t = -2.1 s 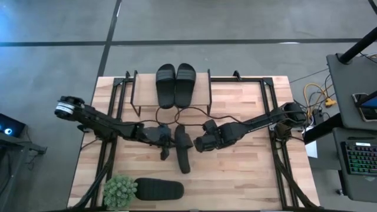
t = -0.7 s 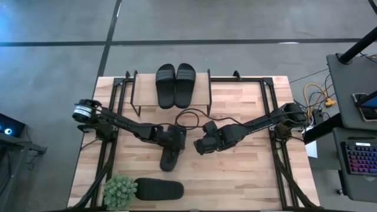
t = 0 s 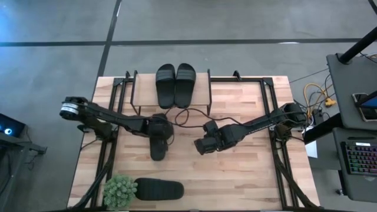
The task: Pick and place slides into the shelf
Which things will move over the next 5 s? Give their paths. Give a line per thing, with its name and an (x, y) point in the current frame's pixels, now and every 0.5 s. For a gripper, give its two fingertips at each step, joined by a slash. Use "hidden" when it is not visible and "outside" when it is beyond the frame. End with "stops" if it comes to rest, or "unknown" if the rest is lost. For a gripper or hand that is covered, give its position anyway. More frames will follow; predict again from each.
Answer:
black slide sandal: (158, 189) (158, 189) (158, 189) (158, 189) (158, 189) (157, 190) (158, 182) (171, 162) (188, 142) (185, 138) (183, 142)
robot's left gripper: (171, 133)/(171, 133) (164, 139)/(164, 139) (153, 154)/(153, 154) (149, 170)/(149, 170) (146, 174)/(146, 174) (143, 174)/(143, 174) (141, 169)/(141, 169) (141, 164)/(141, 164) (143, 161)/(143, 161) stops
robot's right gripper: (207, 137)/(207, 137) (191, 154)/(191, 154) (197, 179)/(199, 176) (181, 193)/(186, 187) (172, 191)/(177, 185) (171, 188)/(175, 185) (172, 186)/(173, 185) (189, 169)/(191, 166) (201, 155)/(203, 152) (193, 150)/(193, 147) (185, 161)/(188, 154)

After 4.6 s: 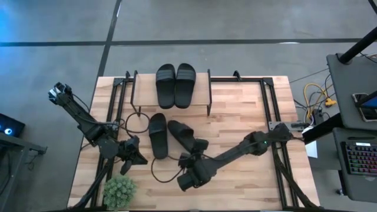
black slide sandal: (158, 136) (158, 136) (158, 136) (158, 136) (158, 136) (158, 136) (158, 136) (158, 136) (158, 136) (161, 134) (165, 131)
black slide sandal: (184, 138) (182, 143) (181, 145) (181, 145) (181, 145) (181, 145) (177, 131) (176, 125) (176, 124) (178, 123) (181, 120)
robot's left gripper: (145, 163)/(145, 163) (146, 162)/(145, 162) (145, 162)/(145, 162) (140, 162)/(140, 162) (137, 164)/(137, 164) (138, 162)/(138, 162) (138, 160)/(138, 160) (141, 151)/(141, 151) (146, 147)/(146, 147) (152, 138)/(152, 138) (158, 131)/(158, 131)
robot's right gripper: (192, 151)/(193, 148) (185, 163)/(188, 154) (187, 175)/(190, 168) (186, 175)/(186, 175) (185, 176)/(185, 176) (187, 171)/(187, 171) (177, 148)/(177, 148) (183, 158)/(183, 158) (188, 150)/(188, 150) stops

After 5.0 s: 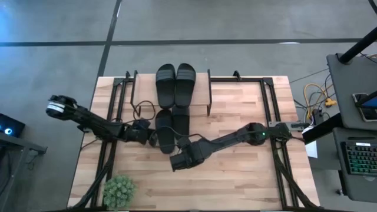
black slide sandal: (165, 131) (166, 129) (167, 128) (167, 128) (166, 126) (166, 122) (166, 116) stops
black slide sandal: (181, 120) (183, 119) (184, 118) (184, 118) (184, 118) (184, 118) (184, 118) (184, 118) (184, 115) (183, 109) (183, 107)
robot's left gripper: (158, 131)/(158, 131) (160, 125)/(160, 125) (156, 129)/(156, 129) (160, 150)/(160, 150) (169, 157)/(169, 157) (170, 145)/(170, 145) (169, 147)/(169, 147) (153, 148)/(153, 148) (148, 143)/(148, 143) (149, 144)/(149, 144) (157, 148)/(157, 148)
robot's right gripper: (189, 152)/(189, 152) (189, 156)/(189, 156) (190, 157)/(190, 157) (188, 155)/(188, 155) (197, 147)/(197, 147) (201, 148)/(201, 148) (195, 153)/(195, 153) (182, 149)/(182, 149) (181, 140)/(181, 140) (182, 128)/(182, 128) (184, 142)/(184, 142)

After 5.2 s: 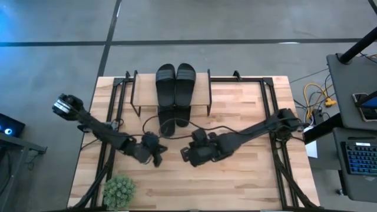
black slide sandal: (167, 116) (167, 116) (166, 107) (166, 102) stops
robot's left gripper: (168, 150)/(168, 150) (170, 139)/(170, 139) (168, 129)/(168, 129) (167, 122)/(167, 122) (172, 131)/(172, 131) (185, 134)/(185, 134) (184, 123)/(184, 123) (186, 132)/(186, 132) (171, 143)/(171, 143) (147, 129)/(147, 129) (143, 131)/(143, 131)
robot's right gripper: (188, 143)/(188, 143) (196, 142)/(196, 142) (197, 140)/(197, 140) (198, 139)/(198, 139) (199, 141)/(199, 141) (207, 139)/(207, 139) (208, 138)/(208, 138) (208, 141)/(208, 141) (183, 148)/(183, 148) (201, 128)/(201, 128) (221, 125)/(221, 125)

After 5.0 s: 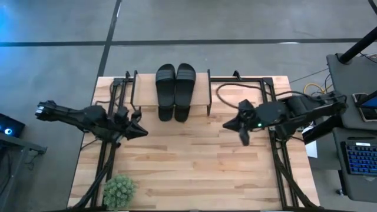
robot's left gripper: (143, 131)/(143, 131) (132, 131)/(132, 131) (136, 133)/(136, 133) (138, 132)/(138, 132) (144, 135)/(144, 135) stops
robot's right gripper: (221, 125)/(221, 125) (238, 122)/(238, 122) (242, 124)/(242, 124) (249, 126)/(249, 126) (247, 134)/(247, 134) stops

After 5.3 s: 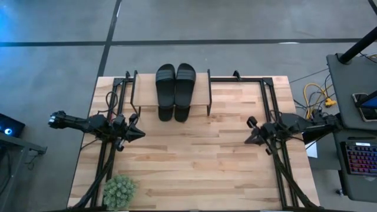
robot's left gripper: (144, 135)/(144, 135) (144, 135)/(144, 135) (144, 135)/(144, 135) (144, 135)/(144, 135) (144, 135)/(144, 135) (143, 134)/(143, 134) (145, 129)/(145, 129) (146, 125)/(146, 125) stops

